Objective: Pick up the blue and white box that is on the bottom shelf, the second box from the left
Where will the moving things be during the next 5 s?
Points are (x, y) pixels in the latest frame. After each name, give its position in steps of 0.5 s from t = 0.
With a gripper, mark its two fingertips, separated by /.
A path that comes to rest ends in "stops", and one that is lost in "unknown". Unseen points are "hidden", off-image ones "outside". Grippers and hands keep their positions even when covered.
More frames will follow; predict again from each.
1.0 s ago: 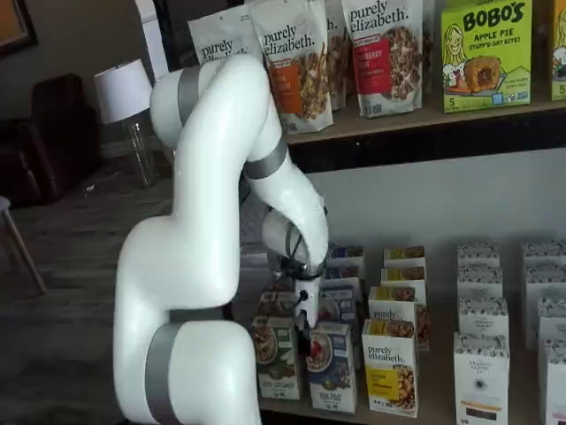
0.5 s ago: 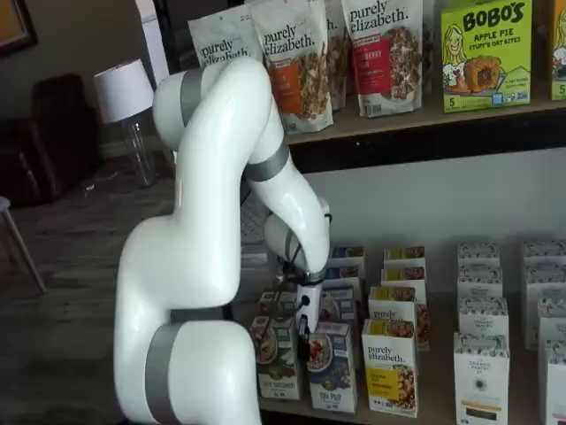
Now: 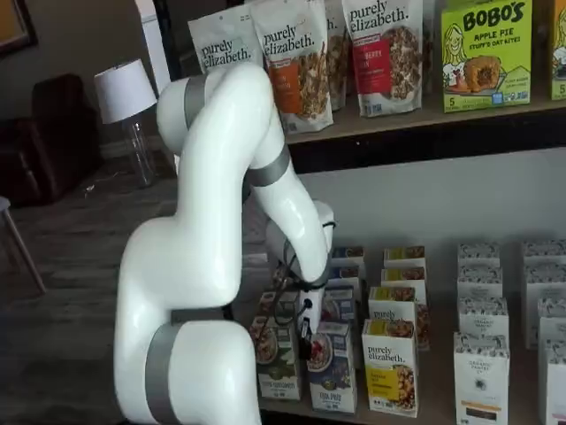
gripper: (305, 355)/(312, 326) (306, 350)/(313, 321) (312, 346)/(318, 317) (318, 342)/(324, 313) (323, 343)/(328, 315) (325, 348)/(330, 321) (326, 353)/(331, 327) (325, 355)/(330, 331) (325, 353)/(329, 333) stops

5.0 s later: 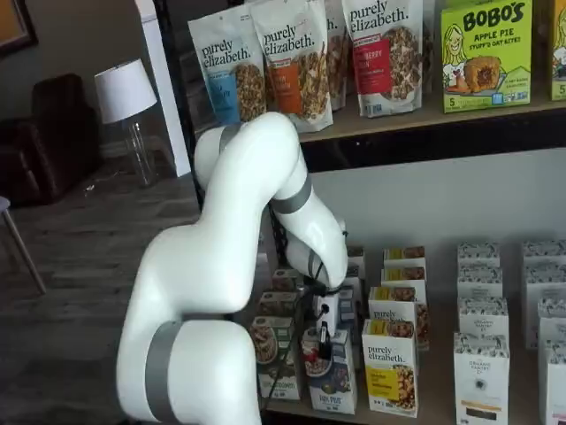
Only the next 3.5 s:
blue and white Flax Plus box: (330, 370) (330, 371) (327, 375) (321, 380) (312, 384) (301, 381) (294, 373) (290, 367)
gripper: (326, 352)/(329, 336) (326, 353)/(329, 339) (322, 355)/(325, 340) (318, 361)/(321, 346) (307, 364)/(311, 348) (297, 361)/(301, 345) (287, 351)/(292, 334) (283, 345)/(288, 328)

